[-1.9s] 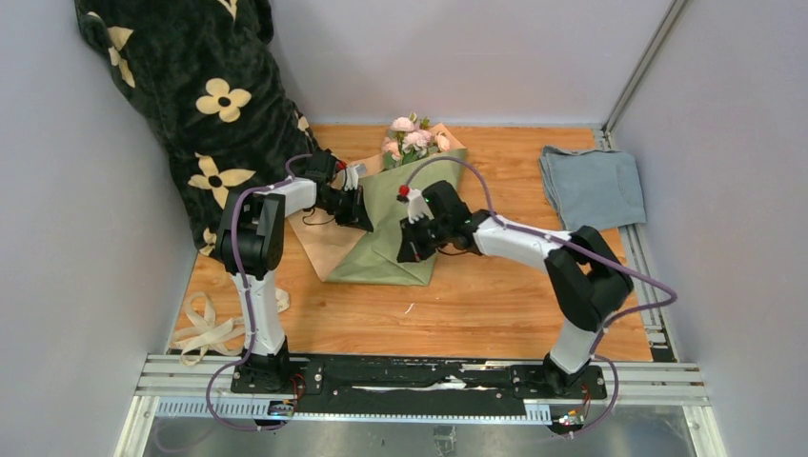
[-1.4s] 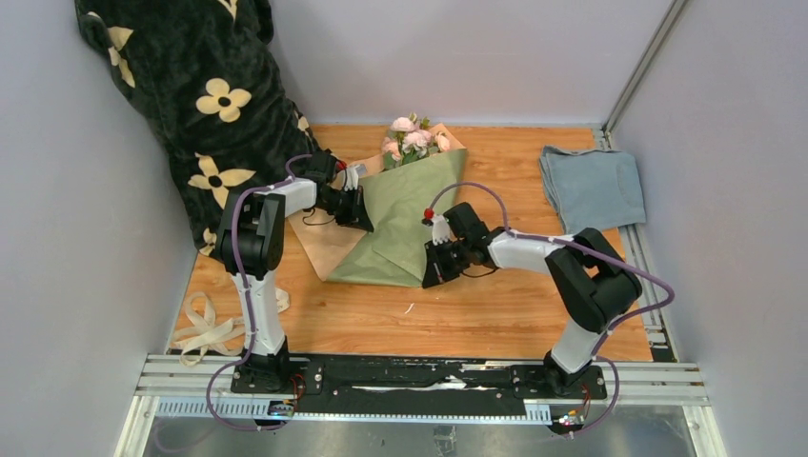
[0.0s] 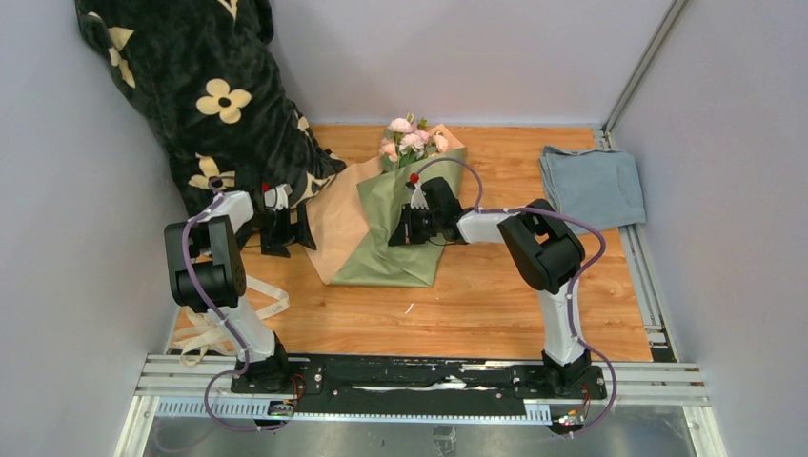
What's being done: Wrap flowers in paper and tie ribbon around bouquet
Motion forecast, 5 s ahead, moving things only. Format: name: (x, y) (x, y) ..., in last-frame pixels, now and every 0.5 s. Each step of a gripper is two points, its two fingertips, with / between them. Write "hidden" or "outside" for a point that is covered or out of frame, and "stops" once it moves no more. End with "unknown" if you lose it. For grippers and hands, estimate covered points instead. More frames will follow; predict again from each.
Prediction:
pink flower bunch: (412, 154) (417, 158) (430, 166) (437, 168) stops
green and peach wrapping paper: (384, 220) (394, 225) (407, 233) (406, 235) (404, 235) (404, 235) (404, 235) (406, 235) (407, 235) (415, 231) (437, 233)
robot's left gripper: (290, 255)/(316, 247) (323, 254)/(338, 248) (341, 257)/(351, 256) (385, 267)/(387, 275) (385, 297)/(385, 298) (366, 303)/(366, 303) (324, 275)/(328, 285) (315, 257)/(336, 257) (335, 274)/(347, 269) (361, 243)/(361, 243) (423, 252)/(423, 252)
robot's right gripper: (391, 244)/(391, 244) (398, 249)/(398, 249) (417, 263)/(417, 263) stops

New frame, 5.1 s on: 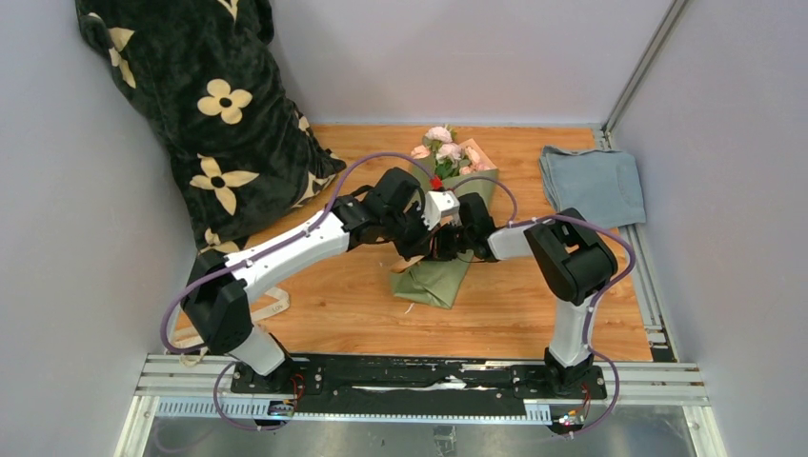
robot's left gripper: (430, 253)/(430, 253) (427, 254)/(427, 254) (449, 252)/(449, 252) (448, 259)/(448, 259) (450, 265)/(450, 265) (465, 269)/(465, 269) (457, 275)/(457, 275) stops
robot's right gripper: (415, 257)/(415, 257) (428, 239)/(429, 240) (421, 239)/(421, 239) (461, 223)/(462, 224) (474, 239)/(479, 241) (461, 242)/(461, 242) (498, 212)/(505, 215) (470, 211)/(481, 211) (468, 218)/(479, 215) (474, 215)/(488, 214) (472, 219)/(472, 219)

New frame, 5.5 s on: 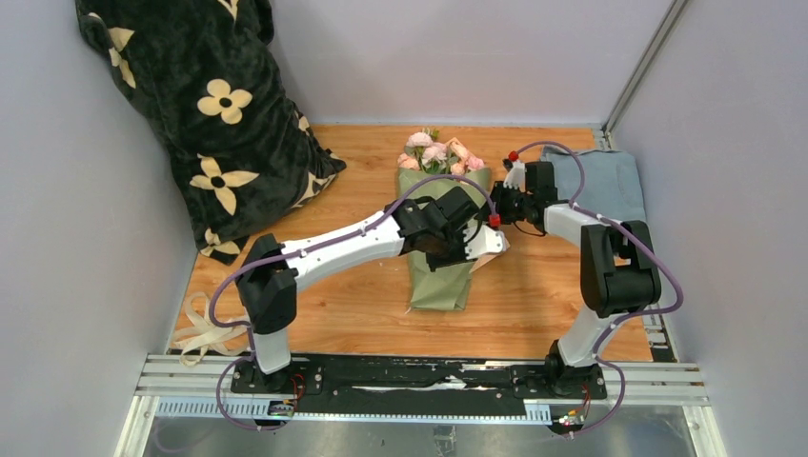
green and peach wrapping paper: (444, 232) (447, 235) (448, 240) (448, 240) (448, 240) (448, 240) (447, 241) (444, 243) (446, 245) stops
robot's left gripper: (448, 260)/(449, 266) (435, 298)/(435, 301) (442, 321)/(440, 328) (466, 293)/(465, 300) (462, 297)/(461, 305) (462, 296)/(461, 305) (462, 295)/(461, 305) (458, 289)/(456, 305) (350, 217)/(364, 245) (210, 299)/(235, 309) (200, 305)/(217, 306)
robot's right gripper: (475, 216)/(475, 216) (475, 216)/(475, 216) (474, 218)/(474, 218) (477, 217)/(477, 217) (485, 223)/(500, 225) (491, 228)/(508, 231) (467, 233)/(479, 237) (465, 241)/(465, 241) (466, 243)/(466, 243) (469, 245)/(469, 245) (473, 247)/(473, 247)

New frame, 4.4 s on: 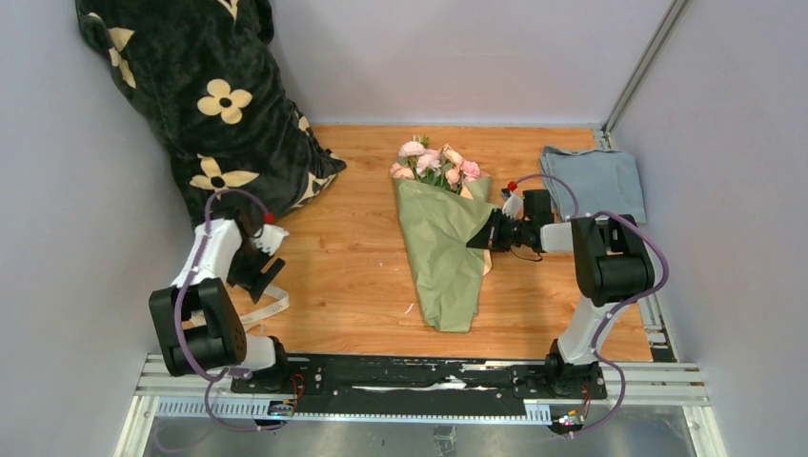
pink flower bunch: (434, 177) (437, 178) (438, 179) (438, 179) (438, 177) (433, 166) (445, 150) (433, 148) (413, 153) (411, 163) (412, 166)
green and peach wrapping paper: (447, 246) (449, 249) (451, 250) (452, 249) (456, 246) (456, 231) (459, 212) (427, 212) (389, 229) (390, 245) (392, 246)
cream ribbon: (220, 324) (220, 324) (226, 312) (261, 244) (337, 262) (373, 283) (380, 289) stops
robot's left gripper: (232, 285)/(256, 300) (195, 308)/(210, 309) (212, 302)/(212, 302) (308, 164)/(308, 164) (386, 243)/(386, 243) (449, 300)/(446, 314) (405, 232)/(408, 266) (262, 228)/(288, 245) (269, 280)/(293, 299) (285, 288)/(300, 314) (294, 288)/(298, 296)
robot's right gripper: (467, 245)/(467, 245) (471, 246)/(471, 246) (474, 247)/(474, 247) (476, 244)/(476, 244) (477, 239)/(477, 239) (480, 218)/(480, 218) (479, 196)/(479, 196) (451, 187)/(451, 187) (395, 212)/(395, 212) (400, 232)/(400, 232) (409, 243)/(409, 243)

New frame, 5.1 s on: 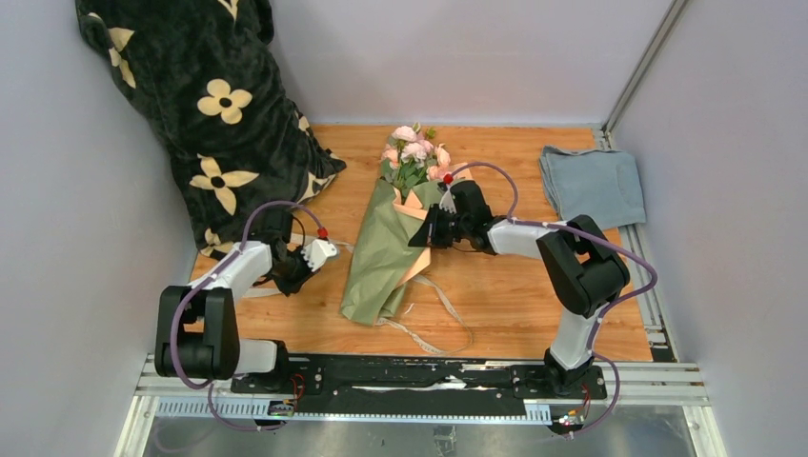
green and peach wrapping paper: (393, 246) (395, 247) (400, 253) (403, 255) (403, 255) (403, 255) (403, 255) (404, 255) (414, 256) (419, 256) (421, 258)
cream ribbon: (377, 290) (396, 286) (412, 289) (414, 290) (414, 290) (414, 289) (413, 278) (412, 268) (417, 269) (417, 271) (409, 257)
robot's left gripper: (298, 290)/(299, 291) (372, 225)/(372, 225) (407, 254)/(407, 254) (411, 264)/(411, 264) (410, 264)/(410, 264) (410, 264)/(410, 264) (409, 264)/(409, 264) (412, 262)/(412, 262) (436, 259)/(436, 259) (408, 232)/(408, 232) (340, 205)/(340, 205)
robot's right gripper: (409, 244)/(409, 244) (414, 248)/(414, 248) (418, 255)/(419, 255) (435, 256)/(447, 260) (431, 284)/(441, 273) (431, 372)/(427, 346) (437, 334)/(437, 334) (492, 227)/(492, 227) (467, 205)/(467, 205) (410, 246)/(410, 246) (411, 220)/(411, 220)

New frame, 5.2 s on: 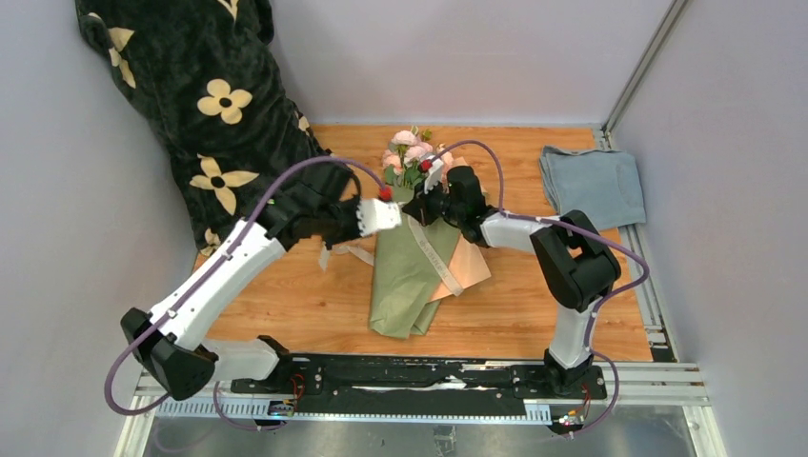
cream ribbon: (407, 250) (407, 252) (406, 243) (408, 242) (412, 245) (412, 249) (413, 251) (414, 250) (411, 243) (402, 239) (398, 236)
robot's left gripper: (353, 232)/(353, 232) (428, 222)/(428, 222) (416, 183)/(417, 184) (389, 147)/(403, 179) (377, 218)/(370, 250) (406, 234)/(395, 259) (399, 246)/(399, 246) (416, 250)/(416, 250) (417, 229)/(417, 229) (424, 225)/(424, 225) (427, 219)/(427, 219)
robot's right gripper: (402, 209)/(402, 209) (400, 219)/(403, 217) (421, 225)/(426, 222) (434, 231)/(439, 230) (430, 236)/(435, 234) (428, 234)/(433, 232) (430, 238)/(433, 237) (435, 241)/(439, 239) (451, 229)/(455, 227) (426, 266)/(429, 261) (413, 227)/(424, 218)

